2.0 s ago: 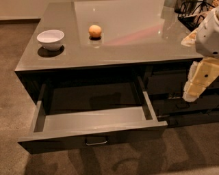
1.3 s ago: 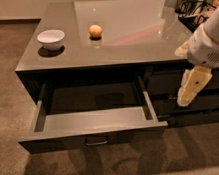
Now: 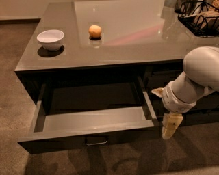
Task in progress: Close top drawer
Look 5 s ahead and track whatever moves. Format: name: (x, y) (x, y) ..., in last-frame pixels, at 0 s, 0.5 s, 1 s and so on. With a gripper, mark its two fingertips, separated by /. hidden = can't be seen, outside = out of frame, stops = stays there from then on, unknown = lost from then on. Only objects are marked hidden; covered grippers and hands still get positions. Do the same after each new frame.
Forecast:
dark gray drawer with metal handle: (93, 114) (93, 114) (93, 114) (93, 113) (93, 112) (93, 105) (92, 100) stops
robot gripper with yellow fingers: (153, 91)/(166, 137) (143, 97)/(157, 142) (123, 108)/(139, 151) (120, 117)/(130, 141) (118, 125)/(122, 132) (115, 115)/(118, 121) (111, 107)/(114, 115) (111, 90)/(120, 122) (117, 96)/(126, 127) (127, 118)/(131, 132) (129, 129)/(130, 131)

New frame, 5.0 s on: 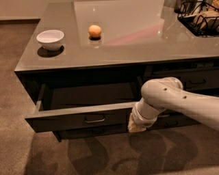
dark gray drawer with metal handle: (92, 100) (92, 100) (92, 100) (92, 100) (92, 100) (92, 98) (92, 95) (92, 90) (91, 86) (91, 84) (91, 84)
robot gripper with yellow fingers: (129, 129)/(130, 131) (127, 127)/(128, 130) (125, 126)/(126, 129) (121, 123)/(122, 126) (118, 121)/(119, 123) (115, 116)/(116, 119) (112, 112)/(113, 115) (110, 104)/(111, 106) (110, 98)/(111, 100) (110, 94)/(111, 96) (111, 97)/(112, 99)

